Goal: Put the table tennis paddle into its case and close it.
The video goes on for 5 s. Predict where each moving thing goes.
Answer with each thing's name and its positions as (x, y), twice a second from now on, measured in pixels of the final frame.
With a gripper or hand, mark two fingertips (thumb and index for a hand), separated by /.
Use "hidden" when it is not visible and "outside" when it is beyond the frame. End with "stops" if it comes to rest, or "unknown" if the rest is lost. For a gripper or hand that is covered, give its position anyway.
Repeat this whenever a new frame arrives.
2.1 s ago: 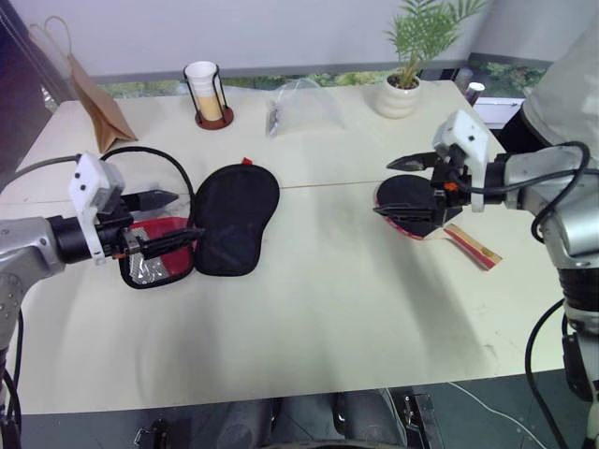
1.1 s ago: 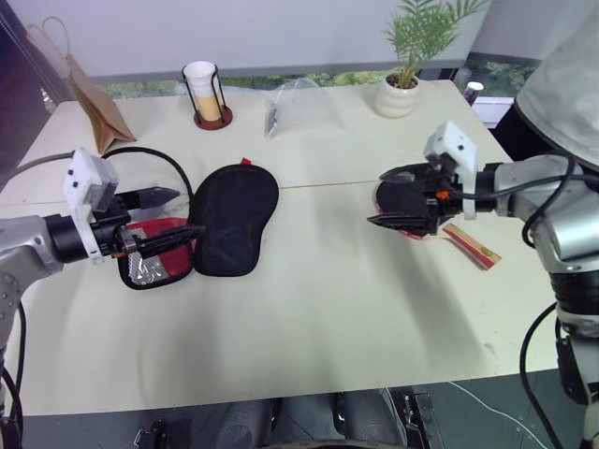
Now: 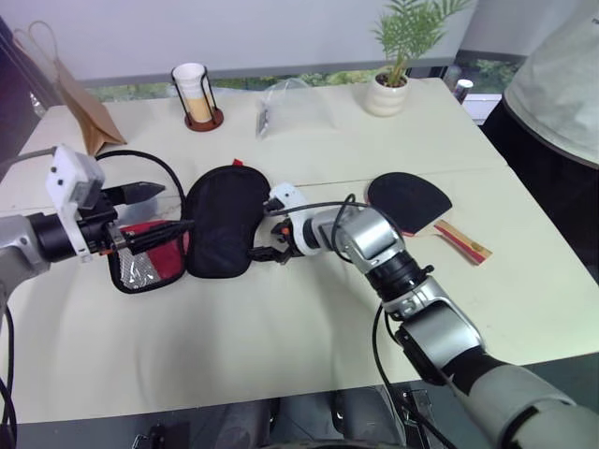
table tennis paddle: (420, 213) (405, 210) (405, 210) (419, 214) (419, 214) (419, 214) (419, 214) (419, 214) (402, 200) (351, 181) (316, 208)
black and red paddle case: (183, 220) (170, 225) (166, 233) (217, 251) (258, 261) (272, 257) stops
blue plush zipper charm: (137, 203) (124, 209) (122, 215) (161, 216) (195, 226) (206, 229) stops
left gripper: (167, 187)/(196, 223) (165, 188)/(194, 223) (163, 189)/(193, 224) (168, 187)/(197, 221) (177, 188)/(205, 223) (182, 189)/(209, 224) (194, 187)/(218, 222) (206, 189)/(226, 226) (214, 192)/(230, 231) (216, 190)/(232, 228) (220, 192)/(236, 230)
right gripper: (259, 220)/(246, 254) (238, 225)/(226, 259) (227, 239)/(227, 247) (303, 248)/(300, 254) (344, 248)/(342, 254) (361, 226)/(357, 239) (409, 200)/(393, 233) (455, 221)/(436, 242) (433, 216)/(420, 227) (379, 204)/(370, 213) (338, 221)/(329, 235)

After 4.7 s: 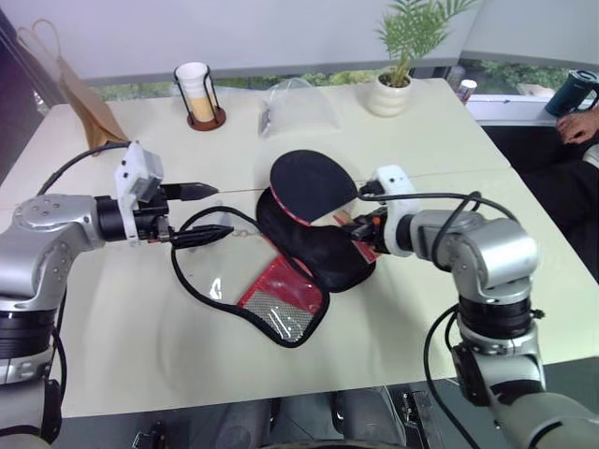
table tennis paddle: (320, 199) (313, 214) (308, 224) (308, 224) (308, 224) (308, 224) (308, 224) (308, 224) (308, 224) (310, 226) (316, 251)
black and red paddle case: (272, 258) (272, 258) (272, 258) (272, 258) (275, 256) (294, 244) (316, 230) (316, 230) (316, 230) (316, 232) (320, 259)
blue plush zipper charm: (206, 229) (206, 229) (205, 230) (205, 230) (209, 226) (212, 222) hidden (222, 216) (220, 216) (221, 216) (230, 220)
left gripper: (220, 190)/(235, 228) (220, 193)/(236, 231) (203, 199)/(221, 237) (150, 216)/(170, 253) (155, 234)/(173, 270) (266, 221)/(276, 255) (312, 193)/(322, 225) (273, 187)/(286, 224) (247, 194)/(265, 231) stops
right gripper: (347, 222)/(340, 229) (333, 221)/(321, 240) (337, 210)/(319, 236) (358, 189)/(334, 216) (366, 177)/(343, 207) (394, 161)/(367, 191) (405, 169)/(377, 193) (365, 223)/(348, 237) (345, 236)/(337, 245) (343, 241)/(339, 247) (347, 277)/(344, 283)
hand on the left: (567, 142)/(561, 137) (556, 135)/(548, 134) (548, 130)/(540, 131) (542, 138)/(532, 141) (543, 146)/(530, 147) (555, 130)/(545, 128) (557, 124)/(548, 121) (559, 150)/(541, 147) (551, 168)/(532, 172) outside outside
hand on the right: outside outside outside outside (593, 199)/(592, 209) outside outside outside outside (583, 216)/(588, 224) (579, 209)/(582, 216)

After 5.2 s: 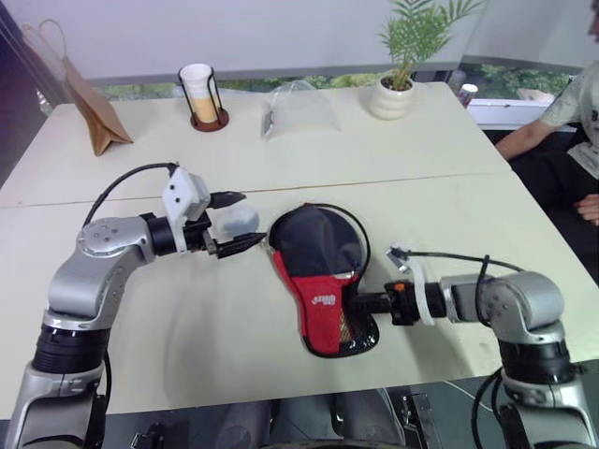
black and red paddle case: (322, 276) (323, 287) stops
blue plush zipper charm: (235, 223) (241, 230) (240, 231) (240, 232) (237, 233) (237, 233) (241, 229) (253, 202) (303, 178) (344, 186) (362, 205)
left gripper: (247, 195)/(267, 234) (256, 202)/(275, 240) (241, 200)/(259, 237) (224, 201)/(241, 237) (208, 202)/(223, 239) (215, 212)/(223, 253) (241, 212)/(247, 245) (253, 194)/(257, 211) (304, 173)/(307, 186) (350, 167)/(359, 187) (365, 158)/(385, 193)
right gripper: (348, 299)/(346, 306) (351, 302)/(348, 312) (331, 267)/(323, 290) (304, 236)/(295, 270) (297, 239)/(287, 273) (298, 239)/(287, 273) (298, 237)/(287, 270) (299, 236)/(286, 268) (299, 241)/(285, 271) (296, 247)/(281, 277) (295, 250)/(280, 279)
hand on the left: outside outside outside (542, 119)/(533, 127) (577, 127)/(570, 138) (577, 130)/(568, 138) (504, 121)/(495, 124) (488, 129)/(478, 131) (532, 137)/(523, 140) (552, 134)/(544, 135) (551, 132)/(543, 133)
hand on the right: (576, 204)/(578, 210) (577, 196)/(571, 207) (568, 167)/(563, 175) (557, 132)/(554, 138) (584, 129)/(580, 137) (580, 134)/(574, 141) (586, 200)/(578, 209) (591, 221)/(582, 231) (577, 214)/(570, 233) (580, 221)/(578, 239) (587, 224)/(584, 244)

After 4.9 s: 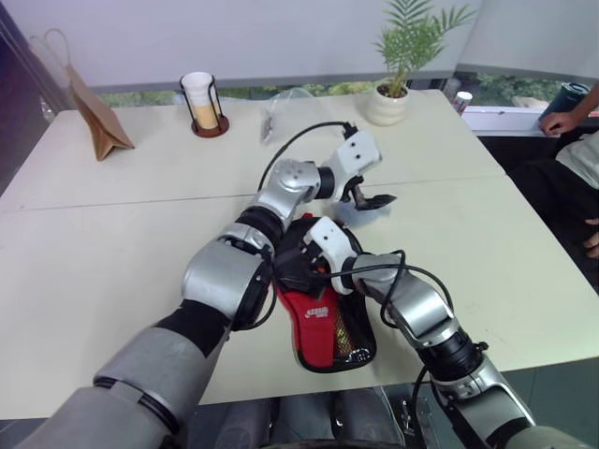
table tennis paddle: (321, 277) (321, 277) (321, 277) (321, 277) (321, 277) (321, 277) (321, 277) (323, 277) (326, 278) (329, 280) (333, 282)
blue plush zipper charm: (361, 208) (364, 196) (361, 191) (361, 190) (362, 191) (364, 191) (376, 202) (394, 226) (409, 265) (414, 305) (429, 342)
left gripper: (376, 163)/(397, 197) (319, 141)/(338, 174) (305, 194)/(303, 236) (320, 228)/(316, 268) (325, 242)/(320, 281) stops
right gripper: (293, 251)/(278, 280) (303, 246)/(289, 276) (354, 189)/(331, 224) (357, 179)/(349, 209) (358, 178)/(355, 205) (363, 184)/(361, 200) (375, 198)/(374, 207) (393, 222)/(392, 232) (409, 259)/(409, 270) (417, 300)/(418, 311) (436, 338)/(437, 349)
hand on the left: (550, 132)/(543, 133) (553, 134)/(545, 136) (558, 125)/(551, 127) (557, 127)/(550, 129) (556, 129)/(548, 131) (557, 130)/(549, 132) (564, 134)/(556, 136) (565, 134)/(557, 137) (571, 137)/(563, 141) (573, 142)/(565, 145) (577, 148)/(570, 149)
hand on the right: (586, 222)/(584, 244) (590, 233)/(584, 246) (585, 225)/(579, 235) (590, 230)/(585, 238) (587, 225)/(581, 232) (585, 218)/(577, 224) (588, 223)/(581, 229) (586, 225)/(579, 230) (586, 227)/(580, 234) (589, 231)/(582, 237) (593, 238)/(588, 243)

